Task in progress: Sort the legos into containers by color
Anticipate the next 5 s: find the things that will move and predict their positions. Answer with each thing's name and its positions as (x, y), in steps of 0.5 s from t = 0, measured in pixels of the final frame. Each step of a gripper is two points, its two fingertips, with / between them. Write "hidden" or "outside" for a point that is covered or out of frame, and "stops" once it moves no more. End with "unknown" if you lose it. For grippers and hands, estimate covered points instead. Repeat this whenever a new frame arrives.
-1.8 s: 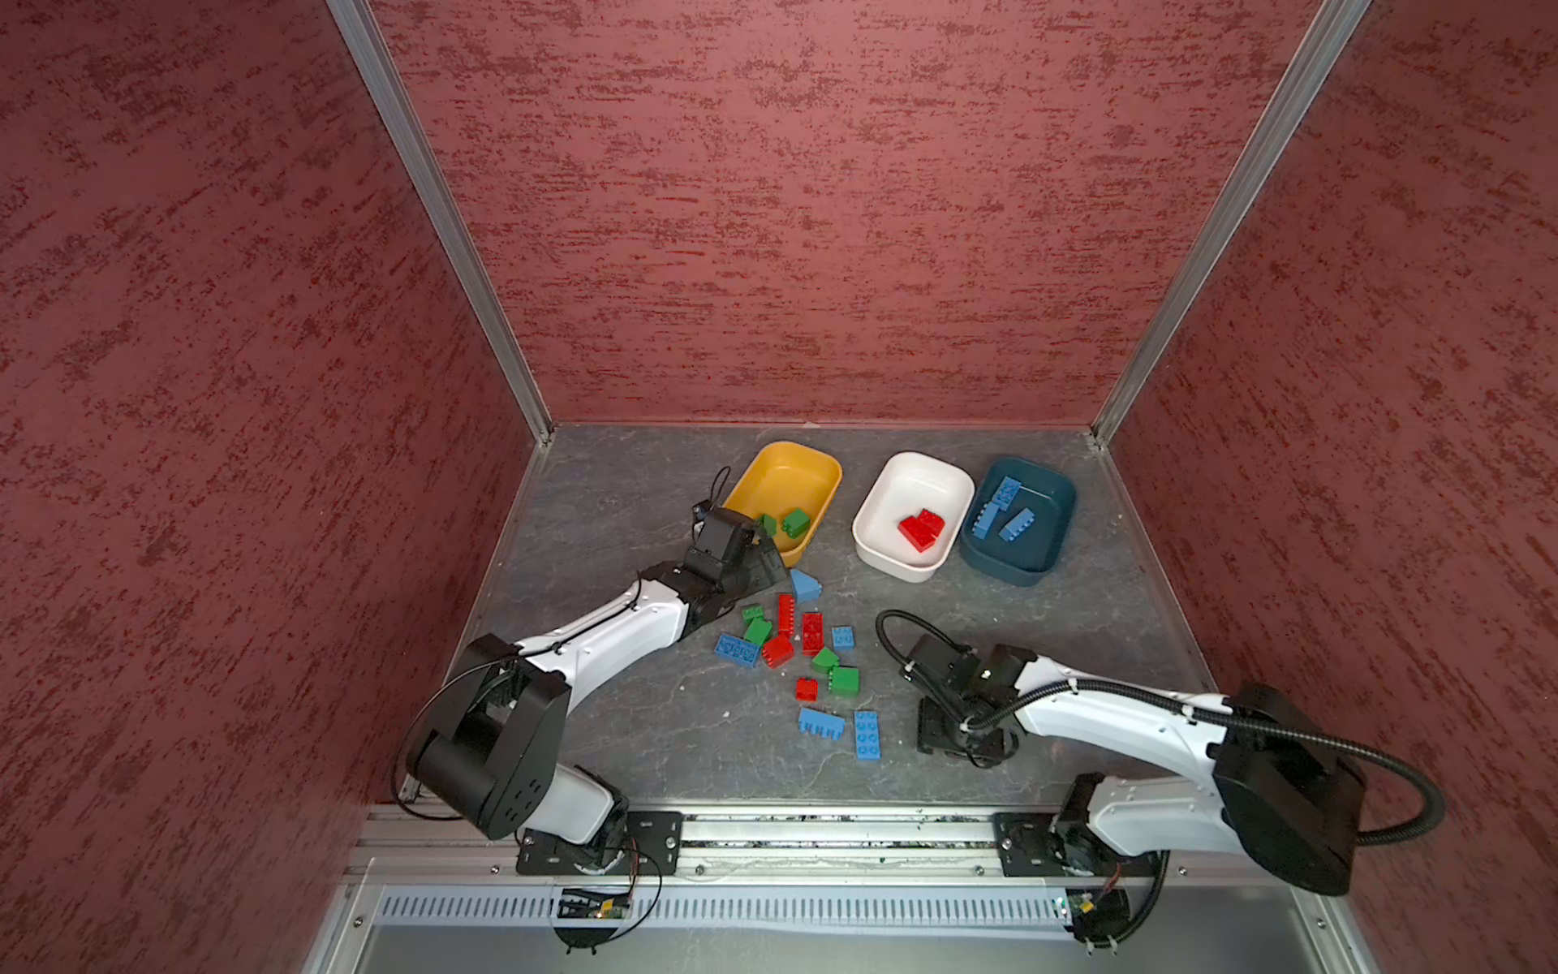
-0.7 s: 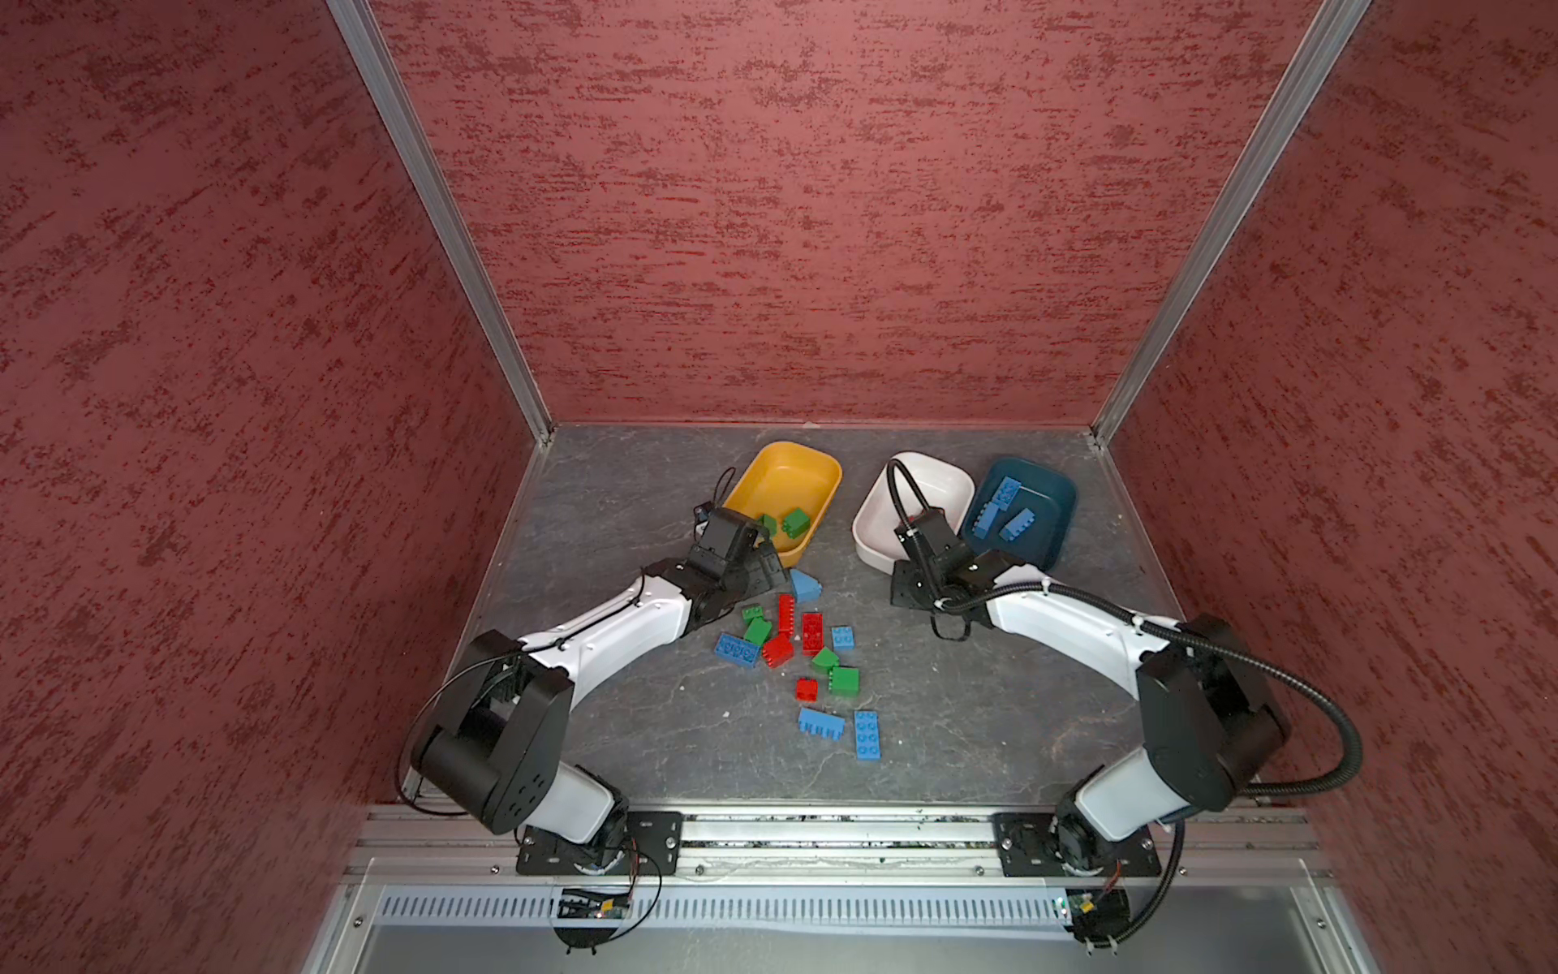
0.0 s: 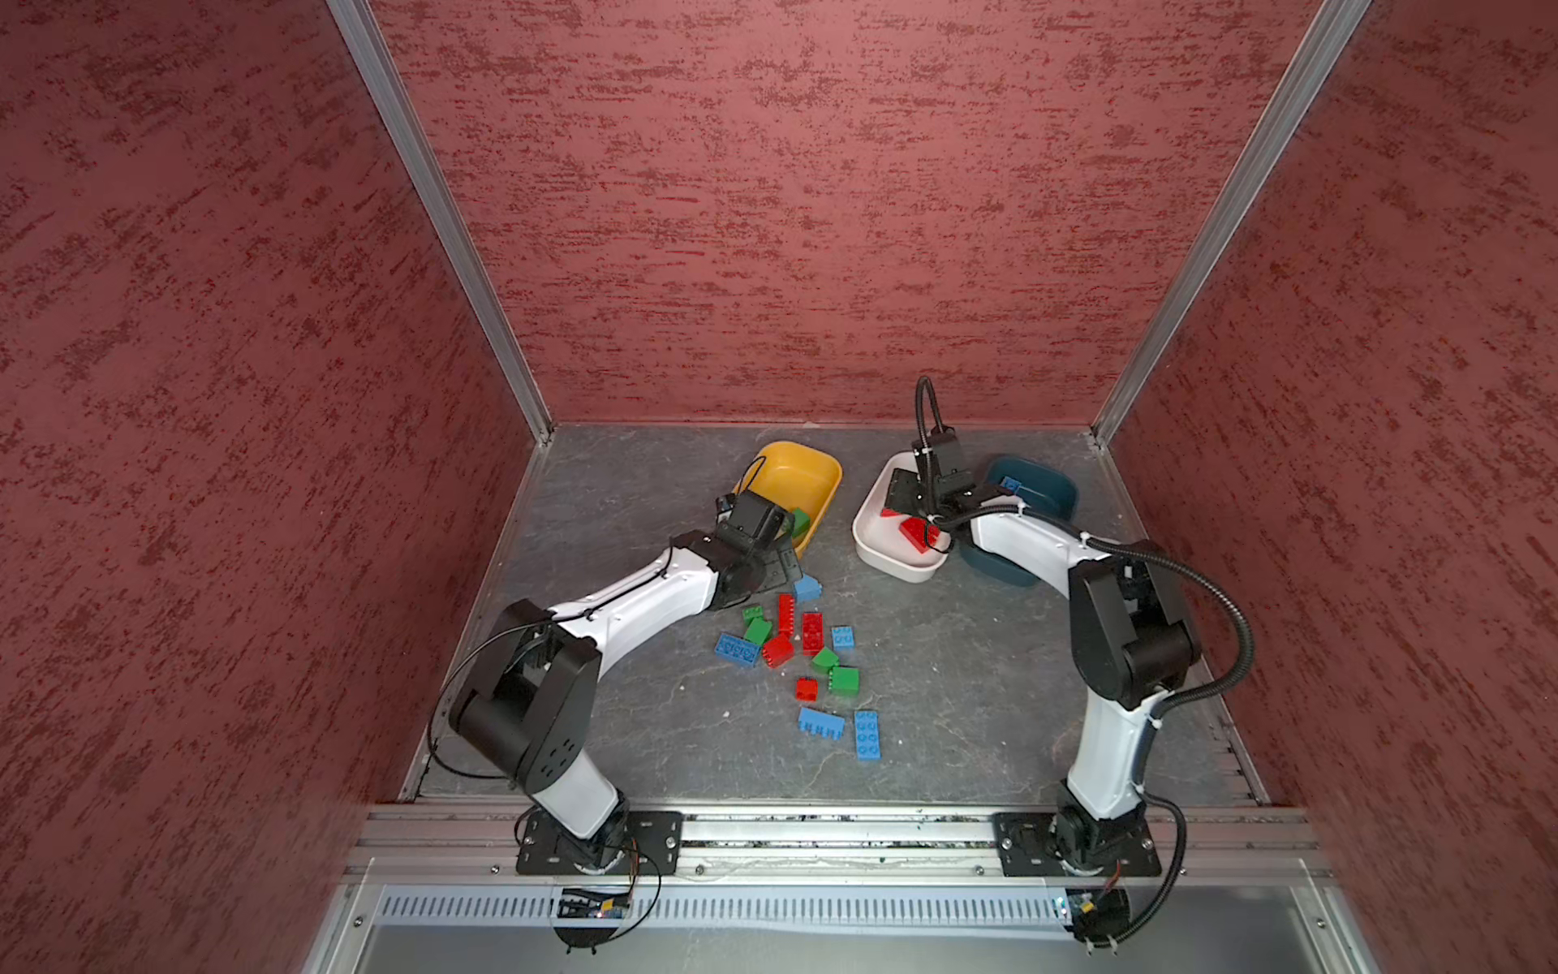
blue sloped brick: (806, 584) (806, 584) hidden hidden hidden (898, 539) (912, 537) (935, 519) hidden (1022, 560) (1022, 560)
robot's left gripper: (734, 583)/(789, 565) (779, 572)/(824, 566) (791, 585)/(825, 583) (798, 591)/(822, 590) (847, 529)/(869, 537) (897, 530)/(912, 554) (902, 533)/(915, 557) (856, 488)/(902, 532) (799, 468)/(860, 490) (776, 486)/(839, 495) (753, 554)/(808, 551)
robot's right gripper: (892, 487)/(928, 495) (908, 472)/(961, 486) (945, 474)/(999, 494) (945, 475)/(999, 495) (933, 486)/(971, 499) (884, 517)/(906, 518) (886, 537)/(894, 537) (969, 490)/(982, 495) (1036, 502)/(1051, 511) (1013, 492)/(1054, 516) (1006, 480)/(1053, 509)

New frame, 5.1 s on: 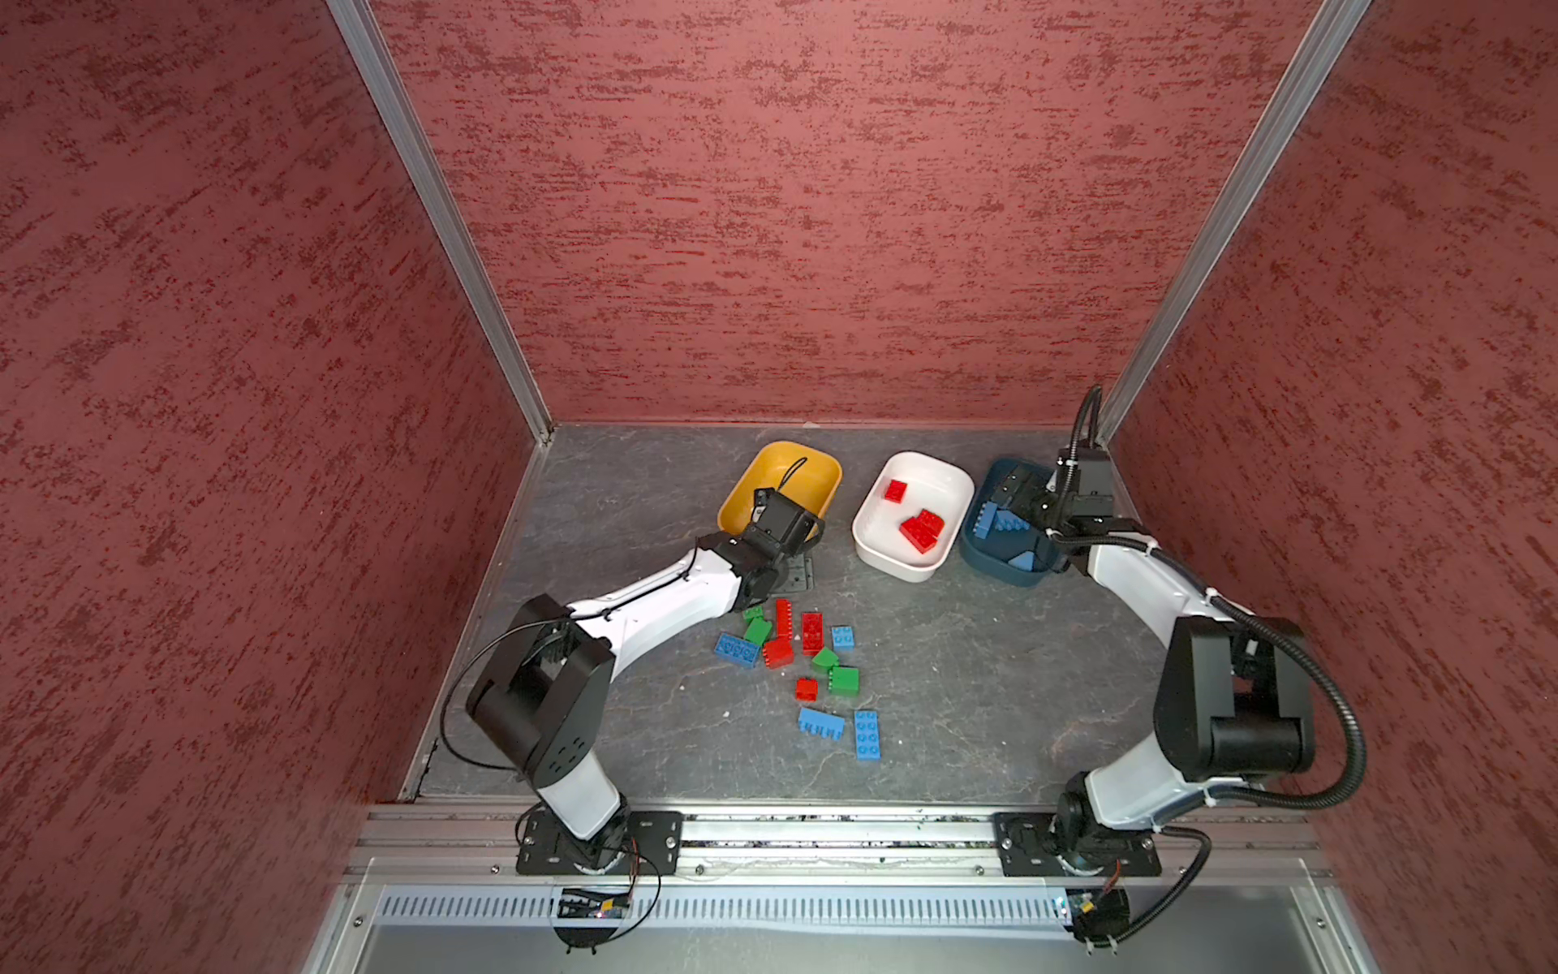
long red brick: (784, 618) (784, 618) (784, 613) (831, 558) (888, 516) stops
robot's left gripper: (760, 570)/(802, 567) (773, 602)/(796, 601) (781, 605)/(793, 605) (825, 536)/(838, 535) (892, 497)/(903, 496) (889, 492)/(930, 488) (824, 526)/(879, 524) (735, 595)/(786, 590) (737, 614)/(771, 608) (743, 618)/(761, 615) (740, 595)/(758, 590)
robot's right gripper: (1000, 481)/(1046, 510) (989, 483)/(1034, 511) (935, 485)/(979, 498) (938, 493)/(985, 501) (957, 488)/(1008, 497) (945, 496)/(993, 503) (911, 504)/(956, 508) (881, 503)/(926, 498) (862, 516)/(906, 506) (839, 538)/(879, 520) (811, 573)/(847, 549)

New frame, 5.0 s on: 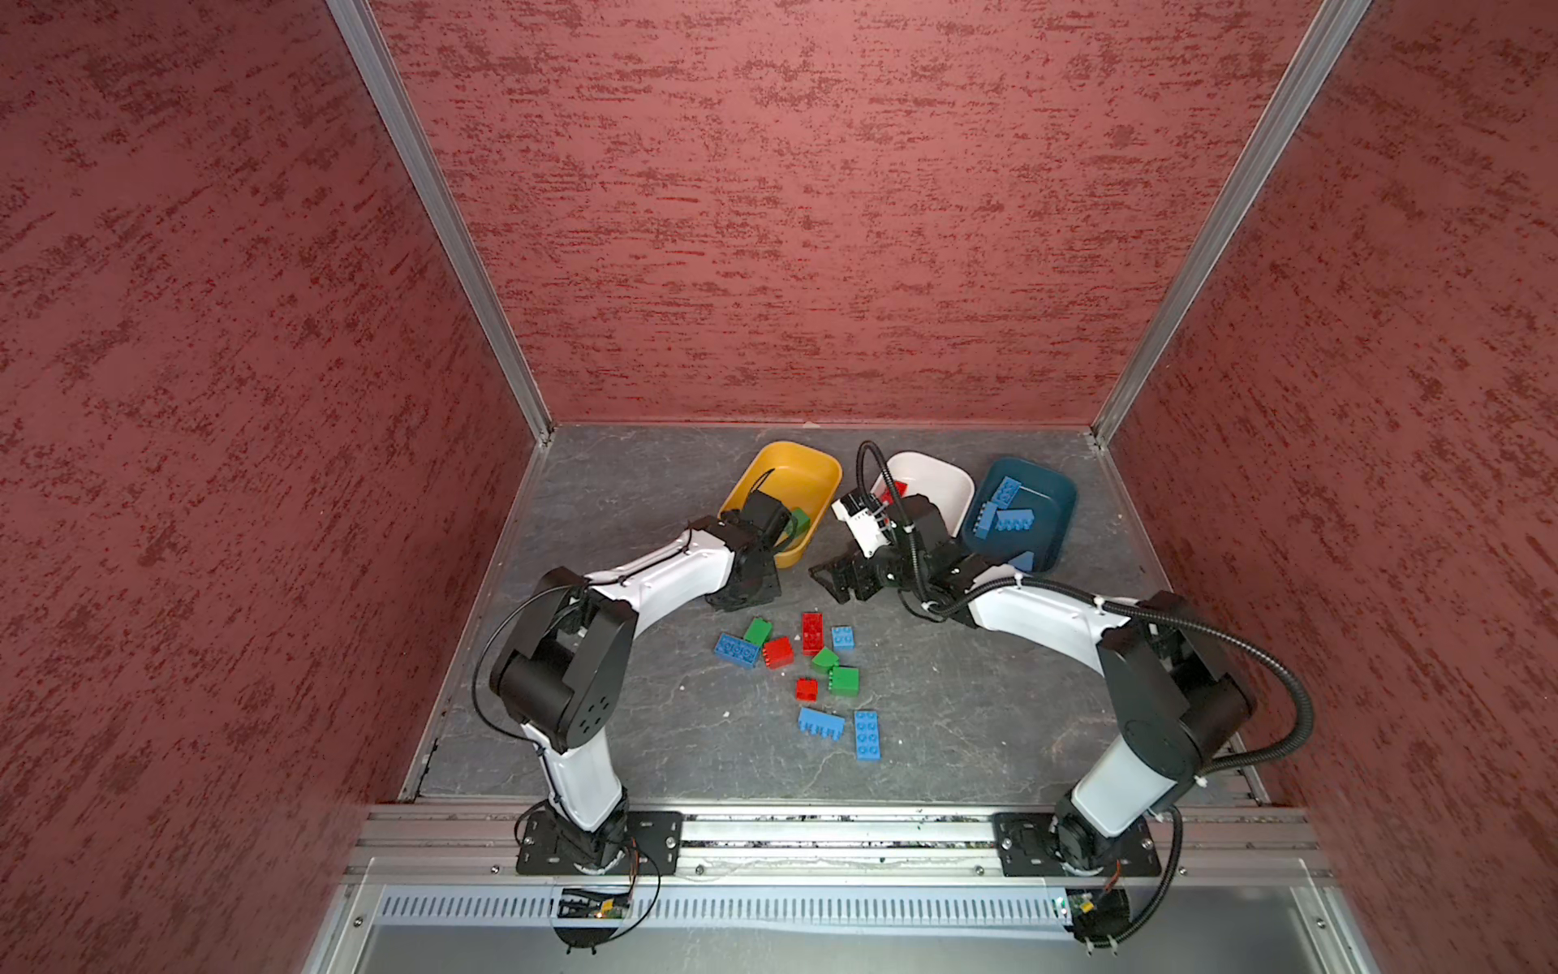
red rectangular brick: (811, 633) (811, 633) (811, 633) (811, 633) (811, 633) (811, 633) (811, 632) (856, 568) (890, 529) (889, 535) hidden
robot's left gripper: (740, 598)/(759, 594) (754, 529)/(771, 523) (764, 491)/(779, 484) (779, 475)/(802, 462) (765, 479)/(802, 460) (740, 497)/(785, 474) (732, 506)/(779, 482) (730, 509)/(777, 485) (728, 514)/(775, 490) (721, 521)/(769, 497) (720, 524)/(768, 499)
robot's right gripper: (812, 572)/(848, 548) (811, 587)/(844, 556) (806, 613)/(831, 574) (808, 656)/(820, 609) (804, 659)/(813, 610) (805, 656)/(807, 616) (805, 652)/(805, 615) (827, 564)/(844, 530) (889, 513)/(917, 497) (881, 523)/(915, 504) (858, 574)/(884, 545)

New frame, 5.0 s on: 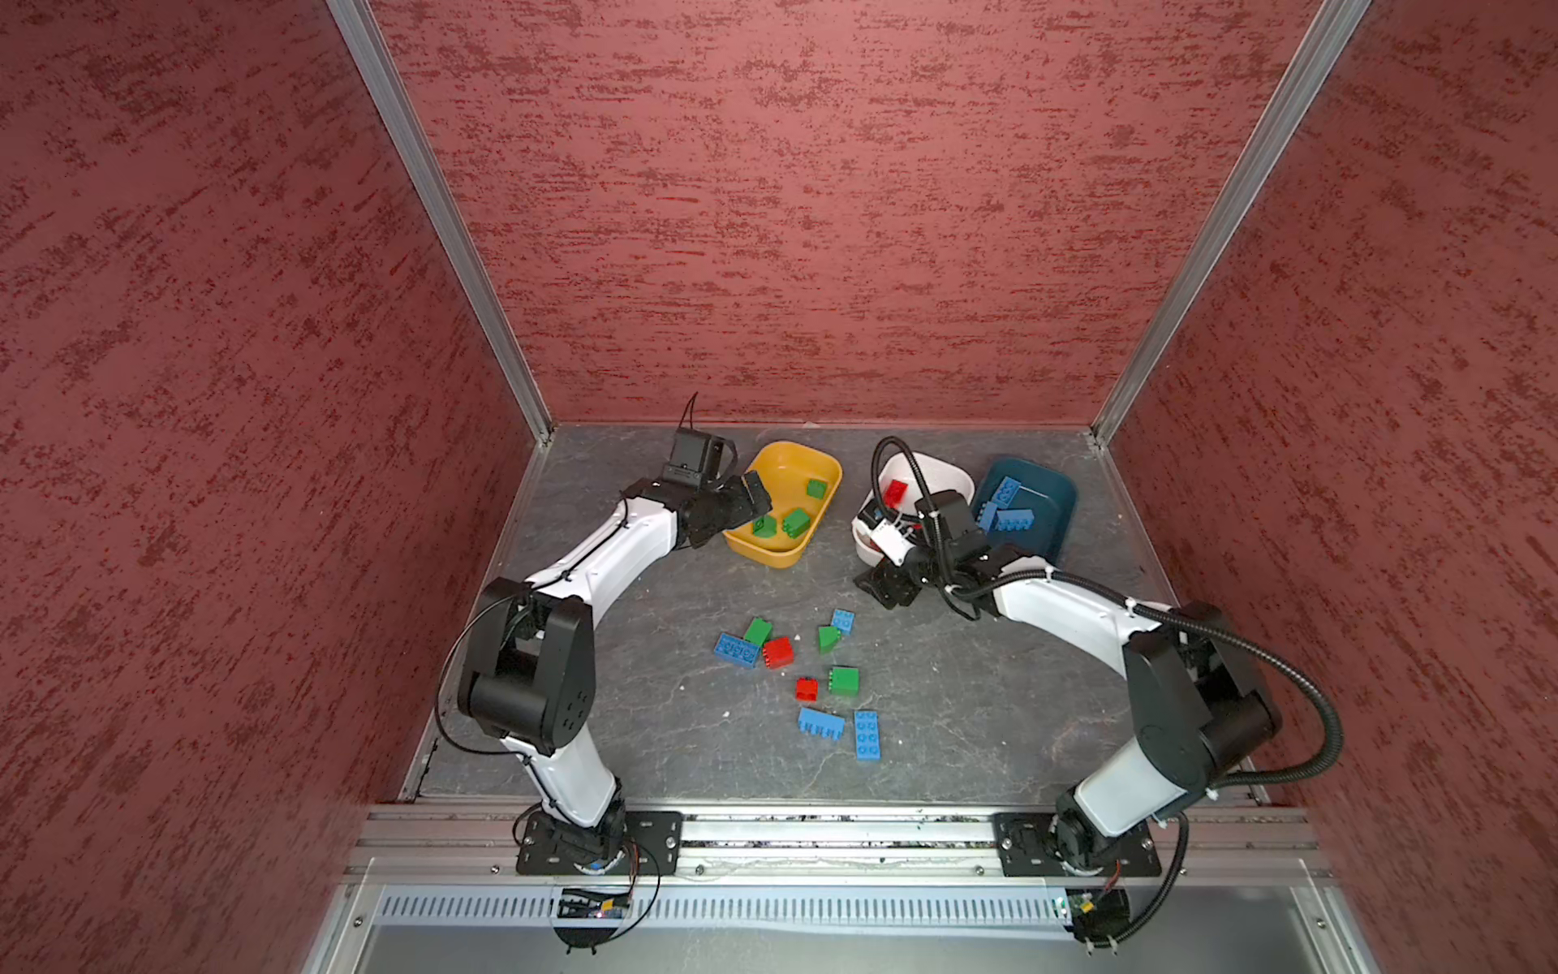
small blue brick: (842, 621) (842, 621) (842, 621) hidden (940, 516) hidden hidden hidden hidden (1042, 499) (1042, 499)
robot's left gripper: (720, 523)/(768, 499) (718, 523)/(766, 498) (719, 525)/(767, 500) (723, 525)/(771, 501) (756, 516)/(807, 500) (812, 508)/(866, 513) (817, 503)/(871, 512) (815, 500)/(869, 509) (807, 505)/(861, 512) (801, 508)/(854, 512) (738, 538)/(791, 521)
robot's right gripper: (856, 582)/(881, 552) (847, 635)/(859, 602) (841, 635)/(847, 606) (837, 629)/(841, 612) (904, 525)/(917, 516) (1026, 490)/(1042, 496) (1030, 482)/(1048, 487) (1010, 476)/(1057, 490) (1030, 471)/(1088, 490) (922, 541)/(964, 550) (868, 669)/(913, 671)

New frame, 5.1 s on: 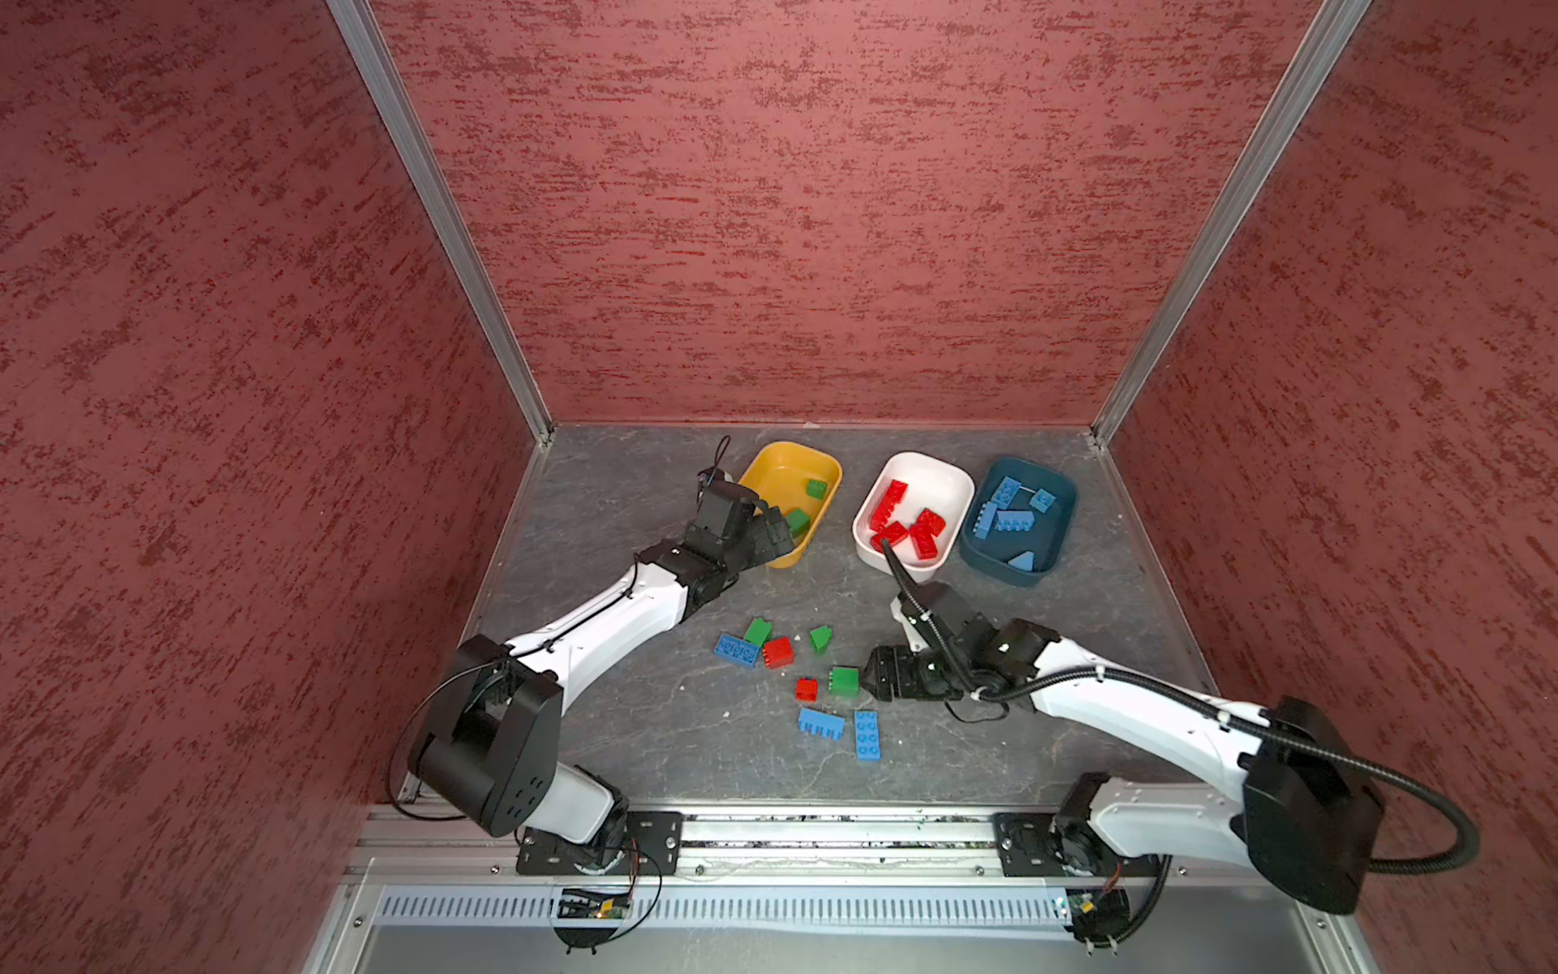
long blue brick: (867, 733) (867, 733) (886, 733) hidden hidden (1015, 543) (1015, 543) hidden hidden hidden (1015, 543)
long blue brick: (735, 648) (735, 648) (735, 648) (735, 648) (735, 648) (735, 648) (735, 648) (739, 630) (744, 600) (750, 570) (801, 514)
robot's left gripper: (733, 544)/(785, 525) (700, 574)/(750, 544) (683, 600)/(732, 565) (677, 622)/(723, 582) (676, 643)/(725, 604) (690, 656)/(737, 616) (705, 659)/(730, 630) (720, 661)/(737, 641) (726, 650)/(738, 634) (737, 562)/(750, 548) (795, 498)/(809, 486)
robot's right gripper: (862, 683)/(908, 683) (849, 731)/(889, 716) (873, 729)/(894, 718) (906, 597)/(925, 596) (1003, 514)/(1019, 523) (1023, 498)/(1056, 513) (1012, 488)/(1064, 514) (1013, 490)/(1066, 515) (1017, 480)/(1069, 507) (920, 475)/(972, 483) (814, 514)/(847, 501)

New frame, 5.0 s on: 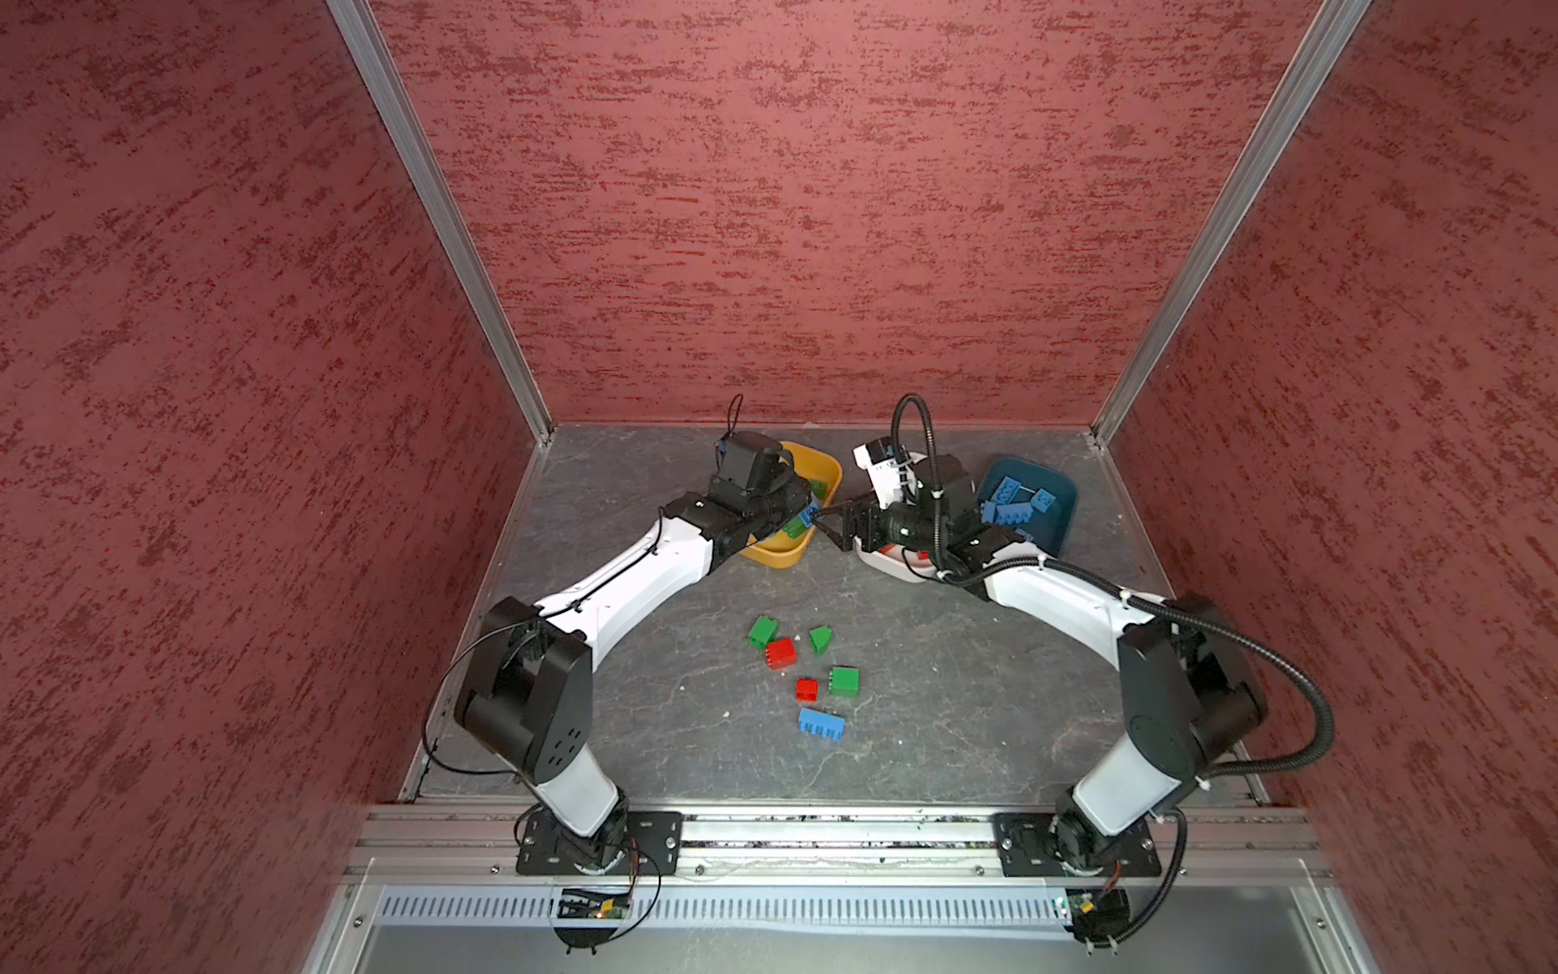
long blue brick: (801, 514) (823, 509) (852, 499) (998, 489) hidden (1035, 522) (1037, 526) (1037, 526) hidden (1037, 526) (1037, 526)
robot's left gripper: (795, 498)/(809, 486) (806, 498)/(820, 485) (792, 509)/(837, 480) (758, 527)/(812, 508) (720, 570)/(778, 565) (729, 592)/(785, 593) (747, 613)/(781, 618) (758, 626)/(778, 630) (759, 618)/(777, 621) (773, 555)/(790, 555) (774, 474)/(791, 472)
robot's right gripper: (814, 514)/(847, 501) (808, 499)/(819, 495) (841, 490)/(850, 488) (992, 483)/(1003, 489) (1035, 499)/(1048, 504) (1015, 499)/(1068, 513) (1025, 474)/(1079, 499) (1017, 461)/(1068, 483) (947, 476)/(987, 488) (858, 501)/(897, 501) (834, 528)/(874, 526)

